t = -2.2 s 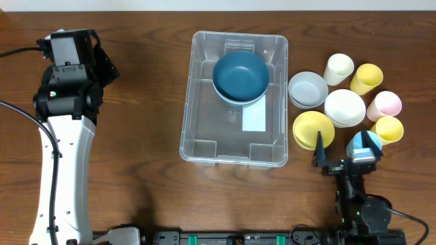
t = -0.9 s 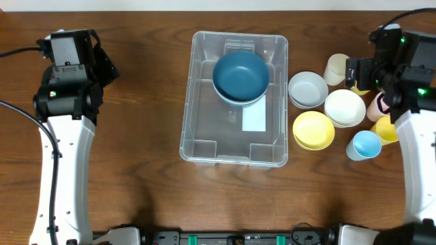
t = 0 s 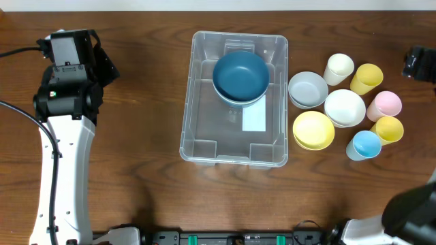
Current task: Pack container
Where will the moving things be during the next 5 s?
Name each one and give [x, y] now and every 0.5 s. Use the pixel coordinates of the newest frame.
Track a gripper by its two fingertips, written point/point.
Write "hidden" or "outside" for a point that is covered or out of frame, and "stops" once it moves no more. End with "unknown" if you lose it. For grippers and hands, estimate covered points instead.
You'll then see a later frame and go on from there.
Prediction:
yellow cup: [367, 79] [367, 79] [367, 79] [347, 63] [327, 46] [278, 67] [205, 130] [205, 143] stops
robot's right gripper: [407, 56]/outside [386, 70]/[411, 73] [372, 80]/[387, 82] [382, 78]/[382, 78] [407, 32]/[407, 32] [255, 64]/[255, 64] [217, 121]/[217, 121] [211, 132]/[211, 132] [206, 133]/[211, 127] [209, 127]/[215, 121] [348, 72]/[374, 74]

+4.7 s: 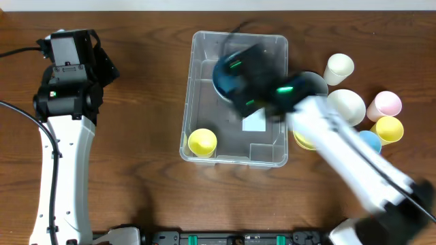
pink cup: [384, 106] [384, 106] [384, 106] [384, 106] [348, 93] [303, 76] [228, 93] [202, 123] [201, 129] [202, 135] [203, 140]
robot's right gripper: [234, 98]/[248, 90] [412, 83]/outside [422, 100]/outside [396, 102]/[409, 112] [389, 104]/[389, 104] [375, 55]/[375, 55] [234, 91]/[234, 91] [208, 118]/[208, 118] [211, 121]/[211, 121] [205, 127]/[214, 118] [232, 103]/[245, 95]

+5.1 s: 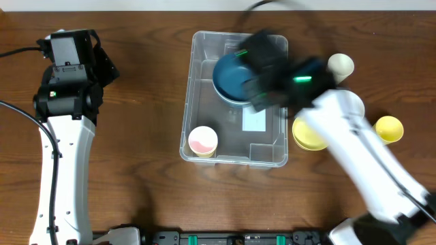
yellow cup: [387, 131] [387, 131] [387, 131] [387, 131] [387, 131] [386, 131] [370, 113] [350, 90] [330, 68] [271, 96] [211, 124]
robot's right gripper: [257, 90]/[272, 83] [414, 91]/[434, 101] [403, 123]/[416, 136] [407, 130]/[417, 143] [400, 131]/[410, 144] [395, 128]/[404, 140] [397, 134]/[399, 136] [417, 117]/[417, 117] [333, 69]/[333, 69] [235, 93]/[235, 93] [210, 117]/[210, 117]

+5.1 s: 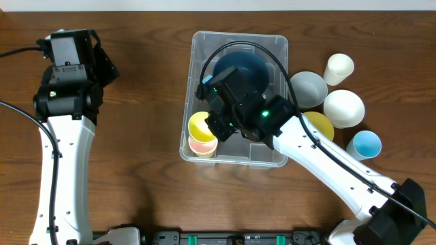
yellow cup: [203, 127] [203, 131] [203, 135] [202, 139] stops
robot's right gripper: [211, 117]/[211, 117] [209, 126]/[218, 118] [253, 105]/[267, 100] [379, 110]/[398, 121] [379, 140]/[392, 154] [372, 145]/[382, 157] [370, 148]/[378, 157] [370, 149]/[377, 157] [370, 150]/[376, 158] [370, 152]/[375, 157] [372, 154]/[372, 154]

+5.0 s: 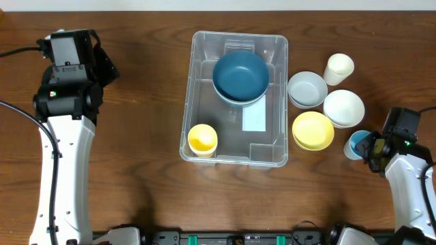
light blue cup: [360, 145] [361, 119] [298, 86] [228, 96] [212, 110] stops
robot's right gripper: [372, 154]/[372, 154] [392, 120]/[392, 120] [298, 78]/[298, 78] [239, 88]/[239, 88] [222, 102]/[222, 102] [221, 103]/[221, 103] [217, 102]/[217, 102] [213, 105]/[219, 101] [227, 86]/[240, 81] [364, 48]/[380, 55] [354, 53]/[368, 61]

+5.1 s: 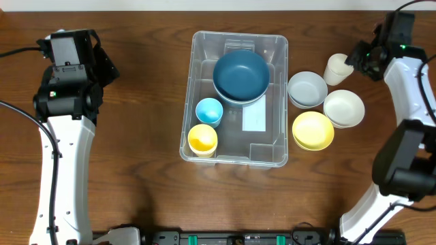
cream cup: [339, 69] [336, 69] [288, 77] [237, 86] [210, 102] [210, 110] stops
robot's right gripper: [349, 57]/[363, 65] [345, 75]/[345, 75] [358, 47]/[358, 47] [252, 66]/[252, 66] [220, 99]/[220, 99] [217, 103]/[228, 97] [272, 82]/[287, 79] [372, 85]/[390, 94] [358, 103]/[376, 114] [352, 112]/[368, 121] [355, 116]/[364, 122]

